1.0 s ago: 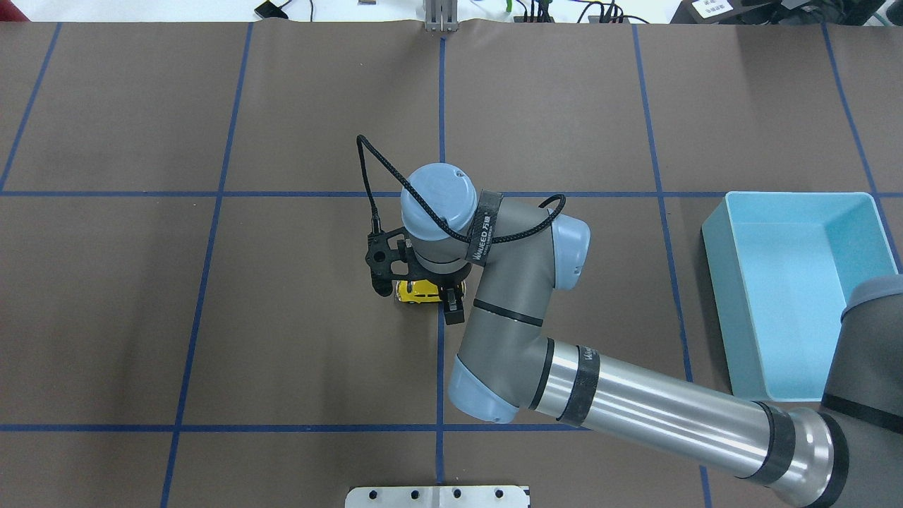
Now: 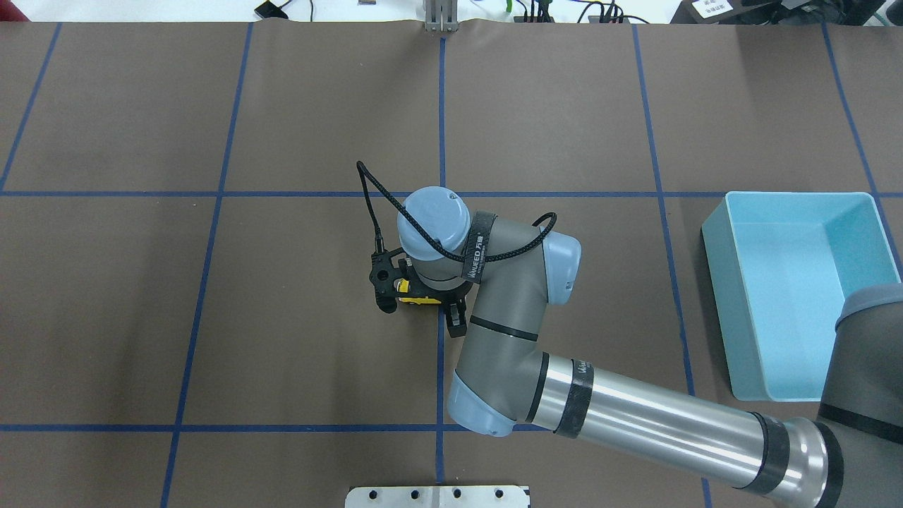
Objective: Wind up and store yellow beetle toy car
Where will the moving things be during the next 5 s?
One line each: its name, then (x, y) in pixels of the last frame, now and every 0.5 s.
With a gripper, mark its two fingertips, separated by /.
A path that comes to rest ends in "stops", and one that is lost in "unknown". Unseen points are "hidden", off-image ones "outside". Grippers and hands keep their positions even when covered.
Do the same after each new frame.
yellow beetle toy car: (425, 291) (425, 291) (424, 289) (427, 274) (451, 229) (553, 185) (703, 169) (783, 219) (819, 263) (787, 287) (789, 283)
robot's right gripper: (459, 319)/(451, 273) (461, 312)/(453, 270) (462, 305)/(454, 266) (460, 281)/(455, 254) (509, 223)/(504, 195) (620, 174)/(615, 143) (750, 178)/(745, 147) (838, 242)/(831, 210) (863, 272)/(848, 241) (861, 282)/(843, 246) (871, 291)/(842, 235)

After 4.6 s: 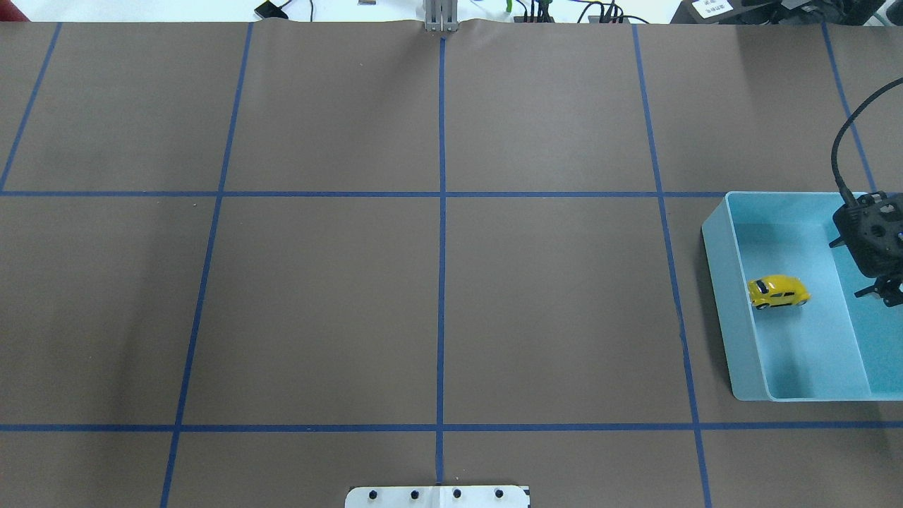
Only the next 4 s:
yellow beetle toy car: (779, 292) (791, 280) (800, 272) stops
robot's right gripper: (864, 287)/(841, 243) (879, 286)/(851, 230) outside outside outside outside outside stops

